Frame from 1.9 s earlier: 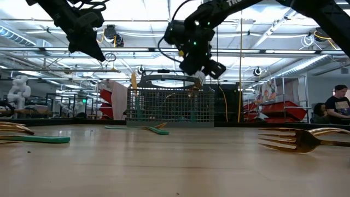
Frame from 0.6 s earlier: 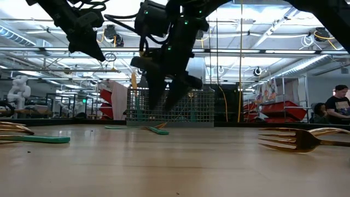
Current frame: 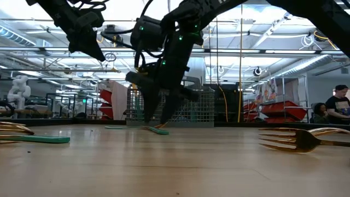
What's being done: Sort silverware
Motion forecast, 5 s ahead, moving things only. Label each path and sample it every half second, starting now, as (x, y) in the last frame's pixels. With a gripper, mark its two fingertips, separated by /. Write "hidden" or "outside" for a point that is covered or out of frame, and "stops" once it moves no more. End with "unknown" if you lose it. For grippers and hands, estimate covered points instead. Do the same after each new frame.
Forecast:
green-handled gold knife: (151, 129) (157, 130) (154, 128) (148, 127) (146, 127) (145, 127) (145, 127) (141, 126) (135, 117) (133, 78) (133, 55)
green-handled gold spoon: (137, 127) (132, 127) (130, 127) (128, 127) (128, 127) (128, 127) (128, 127) (131, 128) (135, 128) stops
robot's right gripper: (145, 122)/(160, 123) (159, 137)/(164, 137) (157, 121)/(157, 121) (140, 70)/(140, 70) (139, 89)/(143, 90) (132, 108)/(140, 108) (130, 113)/(138, 114) (139, 135)/(141, 134) (127, 116)/(127, 116) (124, 83)/(124, 83) (130, 49)/(130, 49)

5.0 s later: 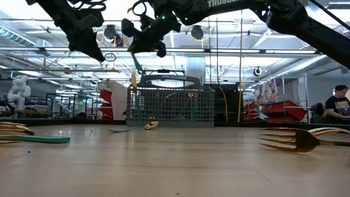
green-handled gold knife: (133, 55) (133, 62) (132, 70) (135, 81) (135, 91) (135, 95) stops
green-handled gold spoon: (135, 128) (135, 128) (135, 128) (135, 128) (135, 128) (135, 128) (135, 128) (135, 128) (135, 128) (143, 117) (157, 99)
robot's right gripper: (130, 49)/(130, 49) (131, 52)/(131, 52) (132, 62)/(132, 62) (134, 72)/(134, 72) (131, 73)/(135, 74) (150, 42)/(154, 44) (154, 94)/(160, 97) (145, 112)/(157, 116) (149, 122)/(159, 124) (153, 123)/(153, 123) (156, 102)/(156, 102)

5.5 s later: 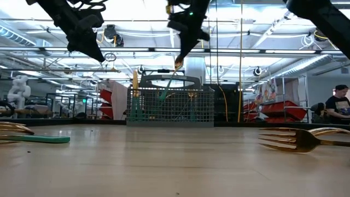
green-handled gold spoon: (171, 80) (171, 86) (166, 98) (162, 105) stops
green-handled gold utensil: (7, 130) (7, 130) (7, 130) (7, 130) (7, 130) (7, 130) (7, 130) (7, 130) (10, 123) (63, 105) (121, 59)
gold fork: (5, 133) (5, 133) (5, 133) (5, 133) (5, 133) (5, 133) (5, 133) (5, 133) (4, 107) (9, 137) (10, 136)
robot's left gripper: (103, 61)/(104, 60) (103, 60)/(104, 60) (104, 60)/(104, 60) (72, 66)/(72, 65) (35, 80)/(36, 80) outside outside outside outside (79, 93)/(79, 93) (121, 47)/(121, 47)
robot's right gripper: (181, 57)/(181, 57) (181, 62)/(181, 62) (176, 68)/(179, 68) (182, 45)/(186, 46) (207, 14)/(209, 17) outside outside stops

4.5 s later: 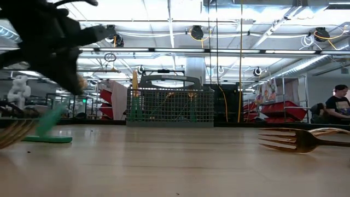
green-handled gold utensil: (63, 105) (121, 59) (149, 51) (160, 58) (160, 74) (160, 89) (156, 79) (160, 94) (165, 97) (169, 100) (169, 100)
robot's left gripper: (79, 93)/(79, 93) (121, 47)/(121, 47) (159, 34)/(159, 34) (167, 51)/(167, 51) (164, 71)/(164, 71) (162, 76)/(163, 76) (158, 63)/(160, 63) (158, 79)/(160, 80) (163, 81)/(166, 80) (156, 52)/(160, 50) (94, 68)/(91, 64)

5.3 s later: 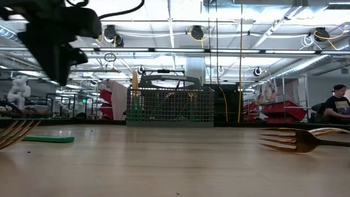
green-handled gold knife: (25, 138) (25, 138) (24, 140) (36, 139) (62, 136) (66, 135) (70, 134) (73, 133) (76, 133) (78, 133) (79, 133)
robot's left gripper: (61, 85)/(52, 79) (25, 115)/(5, 115) (16, 147)/outside (20, 156)/(20, 156) (71, 127)/(71, 127) (62, 107)/(57, 108) (65, 107)/(51, 109) (68, 117)/(52, 121) (71, 143)/(57, 147) (70, 144)/(69, 144) (77, 124)/(76, 124)

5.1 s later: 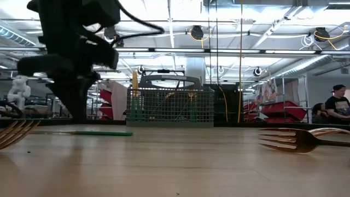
green-handled gold knife: (79, 132) (79, 132) (79, 132) (79, 132) (79, 132) (84, 132) (109, 130) (118, 129) (118, 129) (130, 130) (143, 130)
robot's left gripper: (80, 119)/(80, 119) (76, 82)/(76, 82) (41, 80)/(41, 80) (25, 90)/(25, 90) (19, 89)/(18, 90) (9, 87)/(8, 88) (11, 86)/(10, 87) (22, 85)/(21, 85) (25, 90)/(25, 91) stops
robot's right gripper: outside (218, 1)/(218, 9) (167, 57)/(168, 65) (103, 82)/(108, 88) (92, 137)/(99, 135) (118, 155)/(118, 155) (127, 126)/(127, 126) (135, 121)/(135, 121) (119, 109)/(127, 112) (121, 131)/(128, 132) (167, 145)/(167, 145)

